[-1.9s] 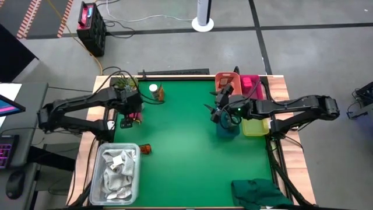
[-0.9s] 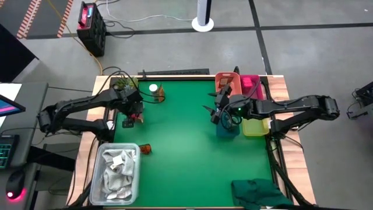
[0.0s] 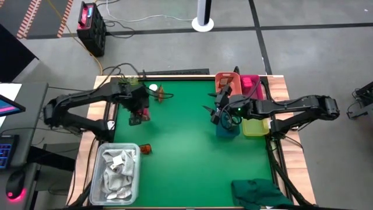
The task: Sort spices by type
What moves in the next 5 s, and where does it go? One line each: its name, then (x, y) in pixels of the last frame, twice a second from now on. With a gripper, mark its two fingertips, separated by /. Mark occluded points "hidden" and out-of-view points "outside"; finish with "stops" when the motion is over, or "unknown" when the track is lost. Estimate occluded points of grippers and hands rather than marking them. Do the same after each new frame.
pink spice box: (143, 114) (172, 113) (177, 114) (176, 114) (175, 114) (175, 114) (175, 114) (175, 114) (175, 114) (179, 108) (193, 94)
robot's left gripper: (142, 109)/(142, 116) (170, 108)/(170, 115) (178, 110)/(178, 118) (173, 106)/(174, 117) (180, 96)/(183, 107) (166, 100)/(171, 111) (155, 97)/(160, 109) (155, 99)/(160, 110) (153, 98)/(158, 109) (153, 98)/(158, 109) (154, 102)/(158, 113)
robot's right gripper: (203, 106)/(208, 95) (204, 107)/(210, 96) (210, 112)/(215, 100) (210, 112)/(214, 100) (210, 112)/(215, 100) (203, 117)/(208, 105) (176, 118)/(178, 107) (170, 119)/(170, 108) (172, 118)/(173, 107) (174, 117)/(175, 110) (192, 99)/(194, 92)

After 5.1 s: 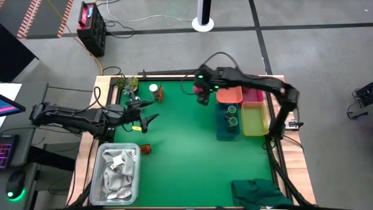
pink spice box: (199, 89) (233, 91) (243, 94) (245, 96) (244, 96) (245, 96) hidden hidden hidden hidden hidden
robot's left gripper: (154, 103)/(159, 114) (158, 107)/(163, 117) (159, 107)/(163, 118) (160, 109)/(163, 119) (160, 109)/(163, 120) (160, 109)/(163, 120) (160, 105)/(163, 117) (158, 101)/(163, 114) stops
robot's right gripper: (198, 95)/(201, 88) (228, 87)/(235, 83) (244, 91)/(252, 88) (246, 89)/(253, 86) (244, 88)/(252, 86) (244, 94)/(253, 91) (243, 93)/(251, 90) (241, 94)/(249, 91) (242, 96)/(250, 93) (241, 96)/(250, 93) (243, 99)/(252, 95)

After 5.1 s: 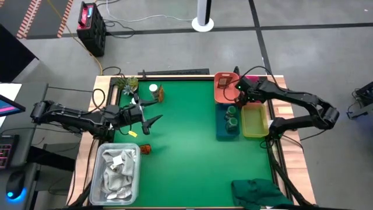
spice jar with white cap: (138, 104) (138, 104) (138, 104) (138, 104) (138, 104) (138, 104) (138, 104) (138, 104) (138, 104) (141, 106) (146, 109)
robot's left gripper: (159, 102)/(163, 115) (158, 105)/(161, 118) (145, 94)/(153, 104) (135, 101)/(141, 110) (127, 101)/(134, 110) (129, 97)/(135, 107) (132, 93)/(138, 101) (132, 92)/(138, 100) (133, 99)/(139, 106) (137, 103)/(142, 111) (142, 106)/(144, 112)
robot's right gripper: (243, 100)/(253, 95) (241, 98)/(253, 93) (210, 89)/(219, 80) (187, 107)/(192, 95) (184, 111)/(188, 98) (185, 111)/(188, 99) (185, 112)/(188, 100) (185, 112)/(189, 100) (185, 114)/(188, 102) (185, 115)/(188, 102) (187, 122)/(188, 110)

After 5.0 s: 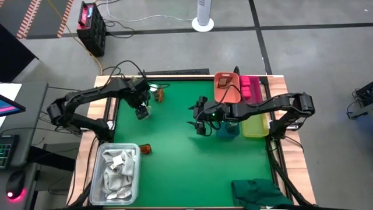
spice jar with white cap: (146, 109) (156, 119) stops
robot's left gripper: (142, 106)/(144, 112) (152, 113)/(154, 120) (153, 114)/(155, 122) (156, 103)/(158, 112) (153, 95)/(158, 105) (147, 95)/(153, 104) (145, 93)/(151, 103) (145, 94)/(151, 103) (140, 93)/(147, 102) stops
robot's right gripper: (187, 122)/(188, 110) (188, 124)/(189, 111) (188, 123)/(189, 111) (185, 124)/(186, 111) (165, 128)/(165, 115) (153, 123)/(154, 111) (151, 122)/(151, 110) (151, 123)/(151, 111) (151, 125)/(150, 113) (153, 127)/(152, 116) (153, 123)/(152, 115)

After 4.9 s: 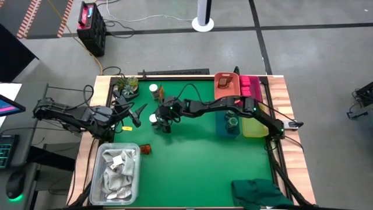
spice jar with white cap: (156, 121) (167, 112) (198, 106) (228, 102) (247, 105) (251, 107) (253, 106) (251, 108) (250, 113) hidden hidden
robot's left gripper: (140, 94)/(147, 103) (142, 95)/(148, 105) (149, 103)/(153, 113) (149, 103)/(154, 113) (149, 103)/(154, 113) (151, 103)/(155, 113) (160, 107)/(165, 118) (163, 114)/(165, 125) (161, 113)/(164, 125) (154, 112)/(157, 123) (149, 87)/(154, 96)
robot's right gripper: (153, 125)/(152, 116) (163, 116)/(162, 108) (192, 105)/(193, 98) (224, 101)/(230, 95) (245, 104)/(252, 100) (247, 107)/(254, 103) (250, 103)/(259, 101) (247, 104)/(255, 104) (244, 109)/(253, 108) (244, 106)/(256, 104) (218, 101)/(227, 93)

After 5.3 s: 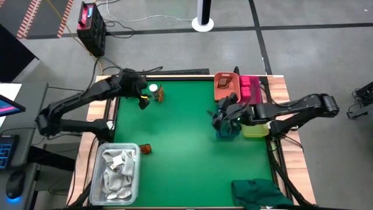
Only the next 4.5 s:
amber spice bottle: (145, 149) (145, 149) (145, 149) (145, 149) (145, 149) (148, 141) (156, 127) (169, 116) (174, 114) (176, 120)
robot's left gripper: (148, 88)/(152, 96) (154, 114)/(154, 123) (154, 130)/(153, 140) (150, 137)/(149, 147) (148, 139)/(147, 147) (148, 141)/(148, 141) (159, 124)/(159, 124) (174, 113)/(174, 113) (177, 113)/(177, 113) (179, 117)/(179, 117)
robot's right gripper: (207, 111)/(214, 101) (205, 118)/(212, 107) (206, 113)/(213, 103) (206, 112)/(214, 103) (206, 114)/(214, 104) (206, 114)/(214, 104) (206, 114)/(214, 104) (217, 108)/(225, 97) (219, 110)/(227, 99) (219, 110)/(227, 99)

